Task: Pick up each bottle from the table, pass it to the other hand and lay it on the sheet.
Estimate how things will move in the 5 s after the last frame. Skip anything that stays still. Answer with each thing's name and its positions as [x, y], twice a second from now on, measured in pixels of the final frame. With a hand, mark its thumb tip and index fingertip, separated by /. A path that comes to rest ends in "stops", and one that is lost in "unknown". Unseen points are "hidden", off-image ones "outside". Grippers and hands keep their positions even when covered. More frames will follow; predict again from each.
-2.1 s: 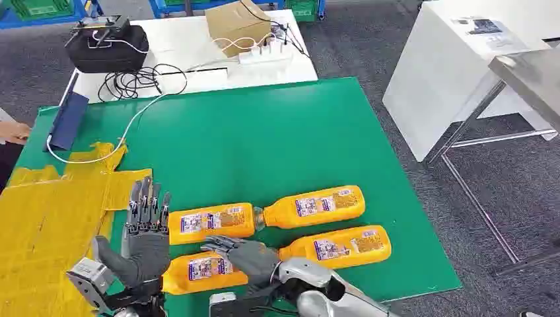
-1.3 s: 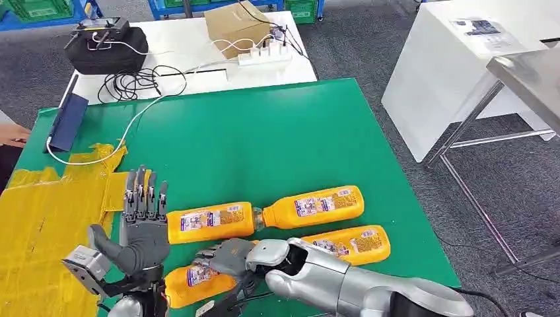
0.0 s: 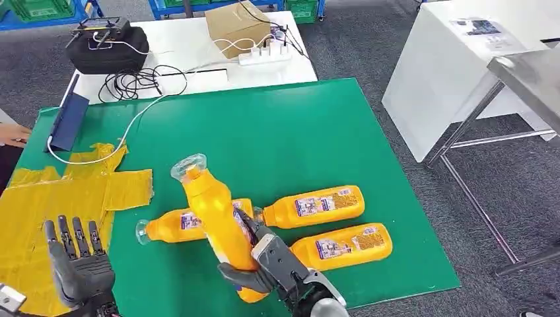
orange detergent bottle: [221, 230] [210, 252] [202, 255] [191, 264] [191, 264] [191, 265] [67, 223] [66, 201] [77, 208] [89, 214] [102, 220]
left robot hand: [54, 245]/[49, 222] [143, 236]/[115, 187] [162, 244]/[136, 185] [174, 258]/[154, 193] [175, 255]/[166, 223] [178, 256]/[170, 224] [42, 226]/[24, 208] [115, 213]/[101, 173] [128, 215]/[118, 177] [140, 218]/[136, 182] [154, 219]/[156, 184]
right robot hand: [220, 267]/[235, 209] [218, 292]/[220, 233] [208, 293]/[213, 237] [207, 296]/[200, 245] [207, 296]/[200, 244] [210, 300]/[201, 243] [216, 261]/[220, 184] [215, 248]/[203, 188] [213, 241]/[204, 185] [210, 233]/[205, 183] [207, 229]/[206, 183]

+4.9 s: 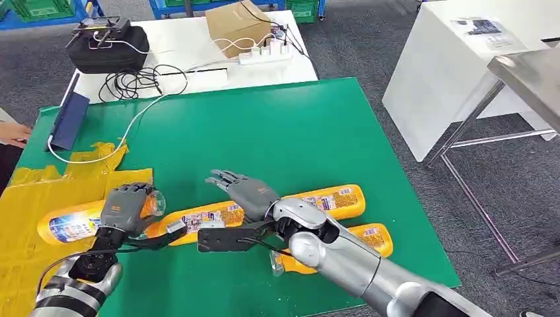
orange detergent bottle: [98, 219] [118, 225] [130, 229] [130, 229] [77, 233] [10, 237] hidden hidden hidden hidden [133, 79]
orange detergent bottle: [199, 223] [196, 234] [197, 245] [203, 254] [202, 219] [199, 173] [179, 182] [160, 192] [145, 200] [146, 203] [147, 207]
orange detergent bottle: [312, 207] [315, 204] [317, 203] [317, 203] [321, 203] [327, 202] stops
left robot hand: [150, 220]/[150, 186] [166, 217]/[177, 179] [176, 206]/[195, 167] [179, 185]/[202, 148] [120, 177]/[147, 135] [46, 171]/[77, 123] [81, 185]/[96, 126] [117, 200]/[115, 128] [147, 212]/[130, 134] [152, 219]/[133, 152] [157, 226]/[135, 170]
right robot hand: [208, 228]/[206, 180] [204, 236]/[206, 191] [206, 248]/[205, 208] [217, 268]/[203, 233] [210, 244]/[209, 205] [200, 210]/[218, 165] [189, 220]/[199, 172] [179, 229]/[180, 180] [170, 237]/[165, 186] [169, 241]/[168, 188] [168, 244]/[170, 190]
human hand on the left: outside outside outside [63, 218]/[74, 229] outside outside outside outside outside outside [101, 41]/[118, 38]

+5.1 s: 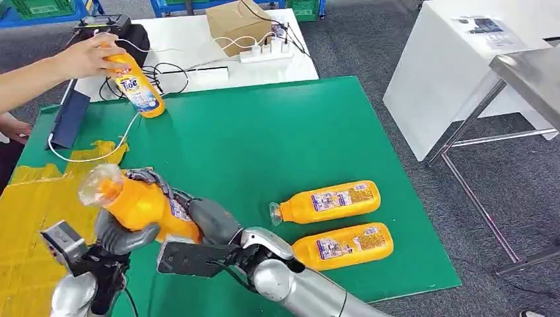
orange detergent bottle: [133, 79] [133, 76] [133, 75] [143, 77] [146, 76] [142, 77] [138, 78] [134, 77] stops
orange detergent bottle: [147, 208] [114, 221] [72, 251] [77, 236] [90, 230] [102, 226] [113, 222] [102, 224] [37, 236] [33, 237] hidden
orange detergent bottle: [334, 249] [334, 249] [333, 247] [333, 245] [336, 250] [336, 249] [334, 247] [310, 231] [238, 183] [202, 187] [145, 208]
left robot hand: [157, 228]/[136, 173] [150, 233]/[140, 194] [112, 257]/[115, 219] [118, 233]/[125, 188] [125, 227]/[133, 184] [128, 217]/[138, 170] [130, 206]/[141, 154] [126, 202]/[137, 144] [115, 221]/[117, 150] [129, 228]/[129, 149] [144, 234]/[147, 150]
right robot hand: [168, 245]/[171, 191] [228, 224]/[234, 150] [284, 248]/[280, 180] [331, 256]/[311, 210] [347, 267]/[333, 226] [351, 269]/[339, 229] [351, 268]/[341, 228] [328, 259]/[323, 215] [251, 232]/[259, 177] [223, 238]/[229, 180] [187, 256]/[181, 195]
human hand on the left: [101, 41]/[118, 38] [105, 37]/[123, 34] [105, 45]/[123, 41] [40, 113]/[55, 122] [13, 183]/[18, 190] [26, 203]/[31, 211] [51, 211]/[57, 219] [70, 217]/[77, 226] outside [80, 200]/[92, 213] outside
human hand on the right: [30, 127]/[31, 135] [30, 127]/[31, 135] [31, 127]/[32, 135] outside [45, 128]/[45, 138] [39, 129]/[39, 139] [32, 131]/[32, 141] [28, 131]/[28, 140] [32, 126]/[31, 135] stops

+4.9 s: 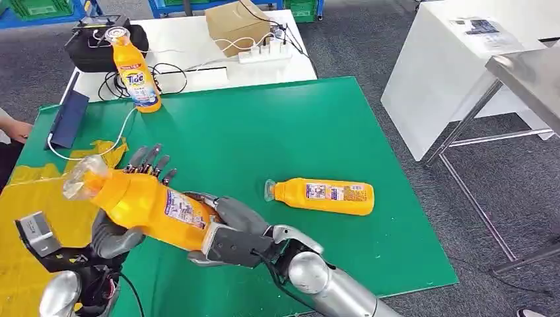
orange detergent bottle: hidden hidden [103, 94] [132, 88] [132, 88] [132, 88] [136, 88] [138, 88] [140, 88] [132, 91] [130, 90]
orange detergent bottle: [149, 208] [131, 210] [133, 213] [146, 215] [118, 209] [96, 228] [83, 220] [85, 215] [77, 213] [25, 230] hidden
orange detergent bottle: [321, 195] [321, 195] [321, 195] [321, 195] [321, 195] [321, 195] [321, 195] [323, 196] [324, 202] [317, 188] [254, 184]
left robot hand: [142, 233]/[143, 149] [153, 239]/[163, 153] [156, 243]/[150, 185] [173, 243]/[160, 185] [134, 232]/[127, 187] [114, 247]/[112, 205] [106, 235]/[105, 197] [106, 229]/[112, 184] [126, 212]/[139, 169] [134, 193]/[131, 153] [136, 201]/[129, 161]
right robot hand: [189, 257]/[184, 194] [178, 256]/[172, 197] [178, 258]/[177, 201] [185, 258]/[186, 204] [249, 215]/[242, 164] [277, 206]/[271, 152] [305, 215]/[300, 165] [336, 222]/[329, 176] [346, 225]/[340, 184] [337, 221]/[339, 182] [278, 230]/[284, 182]
human hand on the left: outside outside [58, 60]/[80, 57] [102, 54]/[123, 51] [59, 88]/[75, 94] [30, 167]/[38, 170] [33, 164]/[41, 165] [28, 185]/[28, 195] [28, 204]/[31, 215] outside outside

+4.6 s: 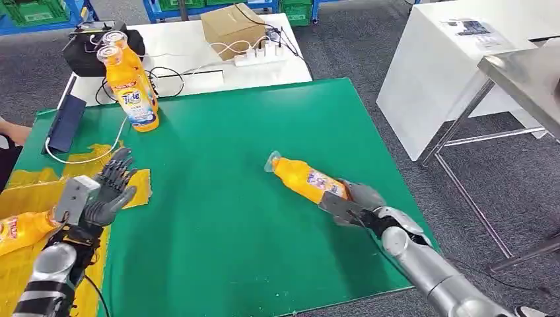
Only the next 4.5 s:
orange detergent bottle: [13, 235] hidden hidden hidden [127, 106] stops
orange detergent bottle: [316, 184] [239, 184] [162, 184] [160, 193] [158, 201] [134, 212] [105, 223] [76, 234] [70, 243] [75, 243]
left robot hand: [135, 189]/[127, 150] [136, 204]/[130, 164] [138, 218]/[133, 178] [155, 224]/[153, 175] [171, 229]/[174, 172] [154, 234]/[155, 180] [128, 238]/[126, 191] [103, 243]/[98, 201] [95, 254]/[98, 205] [88, 246]/[89, 188]
right robot hand: [335, 220]/[339, 181] [263, 233]/[270, 183] [192, 245]/[201, 184] [185, 255]/[198, 196] [179, 264]/[195, 208] [196, 252]/[205, 197] [218, 234]/[219, 180] [241, 216]/[233, 164] [258, 200]/[238, 157] [267, 199]/[246, 155]
human hand on the left: outside outside outside outside [99, 92]/[124, 102] [81, 108]/[101, 116] [59, 128]/[73, 134] [37, 148]/[44, 152] [33, 152]/[39, 156] [42, 152]/[50, 157]

